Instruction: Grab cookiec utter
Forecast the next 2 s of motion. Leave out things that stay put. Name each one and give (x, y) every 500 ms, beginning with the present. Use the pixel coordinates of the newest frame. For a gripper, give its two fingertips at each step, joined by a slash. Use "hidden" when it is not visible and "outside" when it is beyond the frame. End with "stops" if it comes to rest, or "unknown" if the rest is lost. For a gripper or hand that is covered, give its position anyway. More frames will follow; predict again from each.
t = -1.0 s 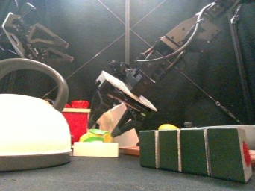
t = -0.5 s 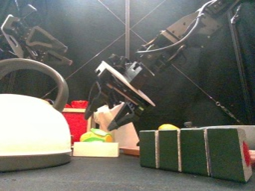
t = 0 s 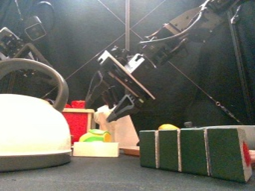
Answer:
left gripper: (58, 76)/(57, 85) (52, 95)/(46, 96) (52, 98)/(44, 100) (52, 102)/(43, 104) (52, 103)/(43, 105)
right gripper: (86, 108)/(108, 121) (99, 104)/(120, 116) (105, 105)/(124, 116) (110, 106)/(128, 116) (110, 106)/(128, 117)

